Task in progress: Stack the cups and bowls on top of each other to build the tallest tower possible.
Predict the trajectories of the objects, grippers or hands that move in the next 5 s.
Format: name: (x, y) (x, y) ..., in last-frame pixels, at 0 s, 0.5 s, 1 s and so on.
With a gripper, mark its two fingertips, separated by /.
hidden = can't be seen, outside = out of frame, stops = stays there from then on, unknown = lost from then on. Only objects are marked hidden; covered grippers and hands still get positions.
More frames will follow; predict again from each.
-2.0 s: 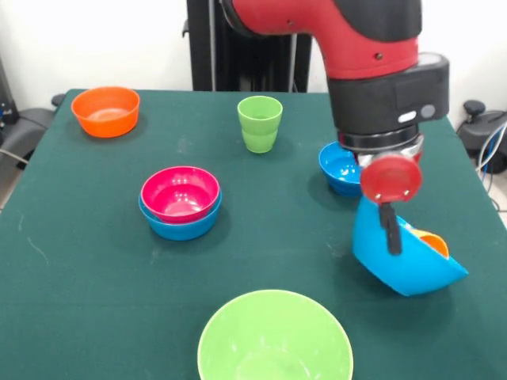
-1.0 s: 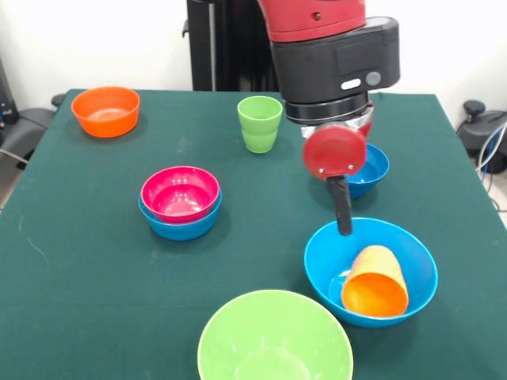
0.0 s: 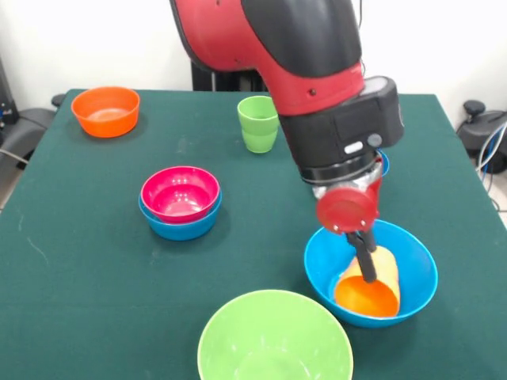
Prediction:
large blue bowl: (371, 272) (371, 272) (366, 270) (331, 252) (327, 250) stops
orange cup: (367, 283) (357, 281) (349, 275) (312, 255) (330, 260) (314, 256) (326, 260) (314, 256) (322, 258) (315, 257) (321, 258)
gripper: (368, 276)/(369, 254) (396, 297)/(396, 274) (388, 300)/(387, 277) (346, 277)/(343, 257) (342, 238)/(341, 218) (332, 209)/(334, 190) (303, 215)/(307, 196) (271, 228)/(278, 208) (252, 238)/(261, 218) (288, 251)/(296, 230) (331, 255)/(337, 234)

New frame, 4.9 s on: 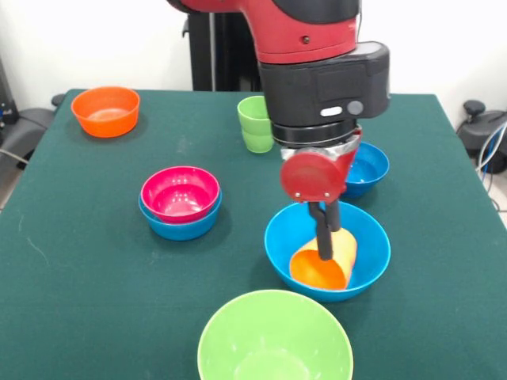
gripper: (323, 255)/(329, 233) (353, 266)/(357, 243) (346, 272)/(350, 249) (302, 262)/(309, 240) (276, 253)/(286, 232) (264, 270)/(277, 248) (274, 276)/(287, 253) (327, 257)/(335, 230) (346, 256)/(353, 229) (340, 269)/(346, 243) (324, 267)/(330, 241)

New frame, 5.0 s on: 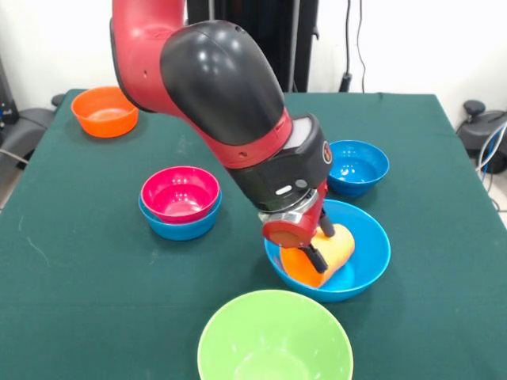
large blue bowl: (327, 250) (326, 250) (326, 250) (326, 250) (328, 249) (351, 237) (360, 230) stops
orange cup: (317, 256) (320, 257) (321, 256) (322, 257) (323, 256) (345, 245) (356, 238) stops
gripper: (326, 268)/(332, 241) (304, 265)/(311, 239) (271, 261)/(281, 236) (233, 263)/(247, 239) (252, 266)/(264, 241) (302, 258)/(311, 233) (326, 254)/(334, 228) (329, 251)/(336, 225) (322, 223)/(329, 198) (306, 214)/(314, 189) (287, 210)/(296, 186)

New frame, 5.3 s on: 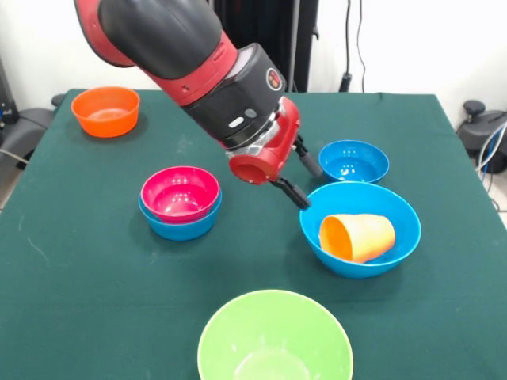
gripper: (307, 204)/(316, 179) (341, 209)/(348, 183) (343, 216)/(348, 191) (328, 221)/(333, 197) (313, 232)/(319, 207) (297, 248)/(305, 224) (320, 255)/(327, 231) (334, 247)/(340, 222) (337, 244)/(343, 220) (338, 248)/(344, 224) (344, 248)/(350, 224)

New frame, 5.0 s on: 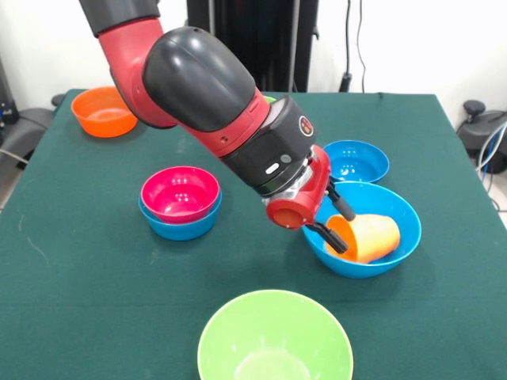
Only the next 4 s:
orange cup: (361, 238) (361, 238) (361, 238) (361, 238) (361, 238) (356, 236) (351, 233) stops
gripper: (346, 247)/(351, 222) (362, 235)/(366, 211) (371, 232)/(374, 208) (367, 236)/(371, 212) (355, 246)/(361, 224) (342, 242)/(349, 220) (326, 233)/(334, 212) (326, 240)/(334, 220) (345, 245)/(352, 224)

